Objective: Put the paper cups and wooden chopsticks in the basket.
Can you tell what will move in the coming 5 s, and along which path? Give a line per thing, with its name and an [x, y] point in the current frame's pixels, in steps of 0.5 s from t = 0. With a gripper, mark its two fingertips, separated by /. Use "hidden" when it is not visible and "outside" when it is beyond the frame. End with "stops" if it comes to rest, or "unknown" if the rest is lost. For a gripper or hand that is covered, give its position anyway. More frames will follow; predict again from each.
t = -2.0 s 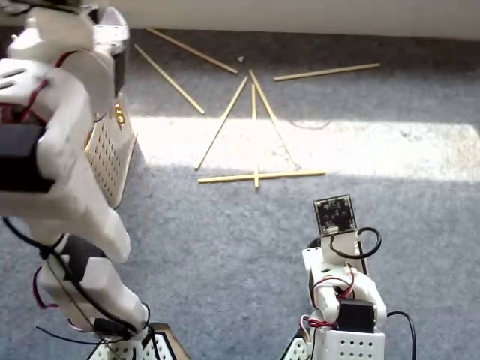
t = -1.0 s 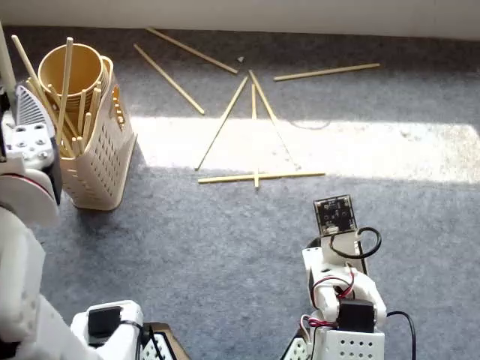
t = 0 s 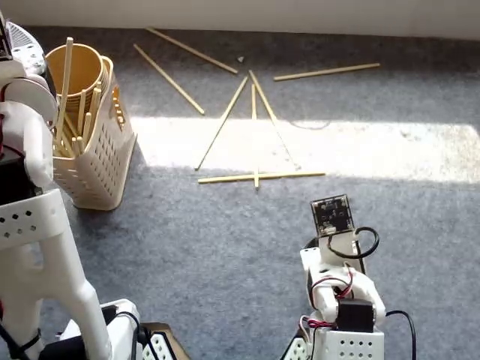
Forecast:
wooden chopstick: [64, 95] [68, 85] [90, 31] [149, 50] [147, 44] stops
wooden chopstick: [7, 41] hidden [36, 75] [35, 79] [35, 79] [35, 79] [35, 79] [35, 79] [39, 79] [52, 142] [51, 137]
left gripper: [0, 24]/[7, 20] [23, 46]/[37, 41] [24, 77]/[67, 68] [0, 111]/[32, 99] [113, 199]/[148, 209] [0, 155]/[0, 135] outside outside [4, 74]/[31, 60] [0, 64]/[15, 49] outside

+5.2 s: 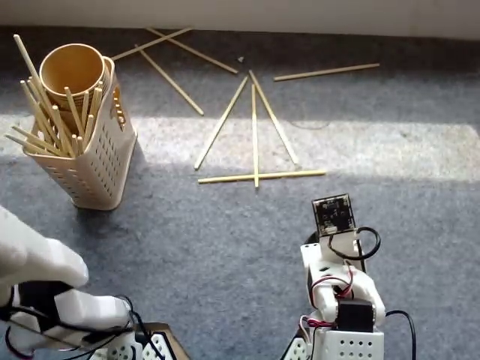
left gripper: outside [83, 181]/[115, 182] [119, 209]/[138, 212] [128, 219]/[137, 221] [130, 222]/[137, 223] stops
right gripper: [323, 239]/[330, 238] [337, 220]/[345, 219] [304, 184]/[311, 181] [274, 167]/[281, 164] [253, 168]/[260, 166] [247, 163]/[254, 161] [245, 156]/[251, 154] [247, 156]/[253, 154] [249, 156]/[255, 154] [256, 156]/[263, 154] [267, 157]/[273, 156]

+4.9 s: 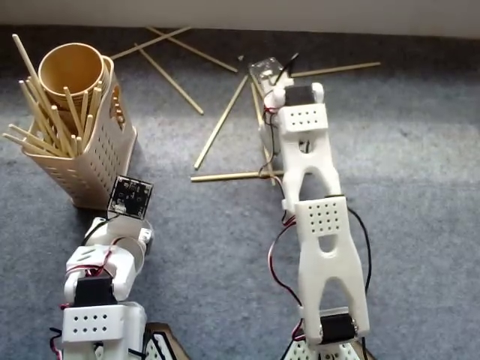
wooden chopstick: [263, 134] [253, 134] [234, 137] [233, 137] [233, 137] [237, 137] [236, 137] [235, 137] [228, 135] [222, 134] [222, 134]
wooden chopstick: [273, 118] [271, 118] [258, 115] [257, 115] [257, 115] [260, 115] [266, 115] [264, 115] [259, 115] stops
left gripper: [133, 223]/[139, 225] [133, 223]/[139, 225] [133, 223]/[139, 225] [133, 223]/[139, 225] [133, 223]/[139, 225] [133, 223]/[139, 225] [133, 223]/[139, 225] [135, 223]/[142, 225] [137, 223]/[143, 225] [131, 219]/[138, 221] [142, 200]/[153, 204]
right gripper: [269, 156]/[275, 155] [259, 162]/[265, 160] [232, 168]/[239, 165] [227, 165]/[234, 162] [218, 169]/[225, 166] [224, 164]/[231, 162] [239, 152]/[245, 150] [237, 157]/[244, 155] [220, 165]/[227, 163] [217, 145]/[224, 142] [243, 154]/[250, 152]

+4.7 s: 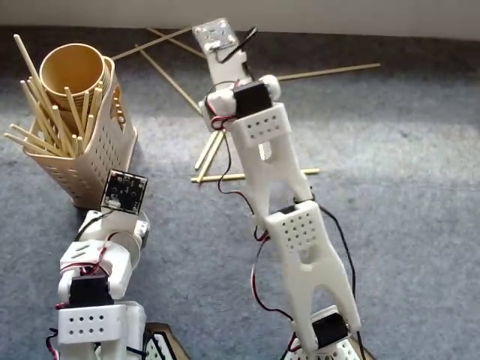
wooden chopstick: [222, 122] [222, 122] [222, 122] [222, 122] [223, 118] [224, 116] hidden hidden hidden [18, 66] hidden
wooden chopstick: [222, 134] [222, 134] [222, 134] [222, 134] [228, 120] [231, 112] hidden hidden hidden [19, 69] [28, 68]
wooden chopstick: [257, 115] [257, 115] [257, 115] [257, 115] [288, 129] [307, 137] stops
wooden chopstick: [327, 72] [327, 72] [327, 72] [327, 72] [395, 87] [436, 95] stops
left gripper: [127, 217]/[134, 218] [152, 189]/[165, 195] [177, 162]/[196, 172] [193, 151]/[215, 164] [196, 143]/[209, 151] [158, 113]/[164, 117] [59, 52]/[61, 51] [3, 26]/[5, 22] [12, 52]/[18, 48] [21, 78]/[31, 75] [27, 80]/[36, 78]
right gripper: [221, 129]/[228, 127] [258, 171]/[264, 169] [294, 213]/[301, 211] [316, 236]/[323, 234] [316, 231]/[323, 230] stops

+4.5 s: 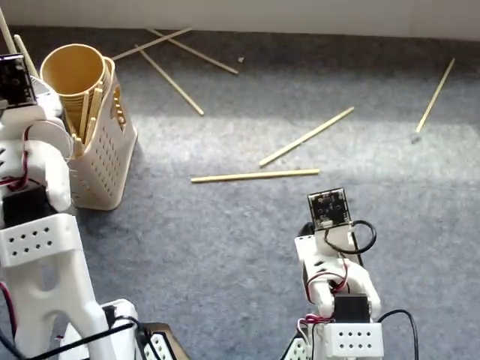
wooden chopstick: [18, 66] hidden hidden hidden hidden [54, 135] [54, 135] [54, 135] hidden hidden hidden
wooden chopstick: [19, 69] [28, 68] [36, 68] [42, 68] [42, 70] [42, 71] [42, 71] [42, 71] [42, 71] [42, 69] hidden
left gripper: [21, 78]/[31, 75] [27, 80]/[36, 78] [33, 83]/[42, 80] [36, 89]/[43, 87] [22, 113]/[28, 112] [55, 169]/[61, 169] [37, 180]/[77, 174] [6, 83]/[32, 72] [25, 50]/[56, 38] [39, 44]/[52, 39] [19, 43]/[40, 34]

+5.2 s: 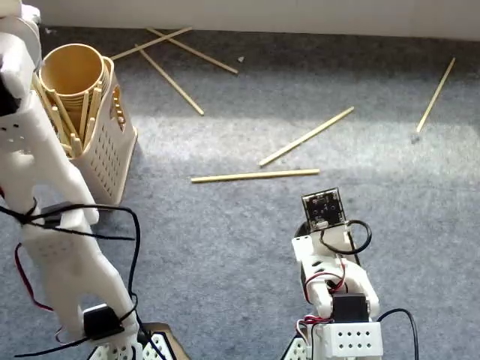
wooden chopstick: [307, 137] [307, 137] [307, 137] [307, 137] [306, 135] [303, 125] stops
wooden chopstick: [255, 175] [255, 175] [255, 175] [255, 175] [254, 173] [249, 163] hidden hidden [37, 71] [18, 86] [30, 88]
left gripper: [7, 43]/[35, 31] [36, 49]/[68, 40] [64, 54]/[101, 48] [203, 159]/[223, 178] [213, 167]/[227, 183] [223, 169]/[227, 175] [142, 110]/[148, 112] [60, 51]/[69, 49] [44, 84]/[53, 82] [16, 92]/[26, 89] [29, 102]/[45, 98]
right gripper: [313, 228]/[319, 227] [316, 228]/[323, 226] [319, 227]/[326, 226] [335, 226]/[342, 226] stops

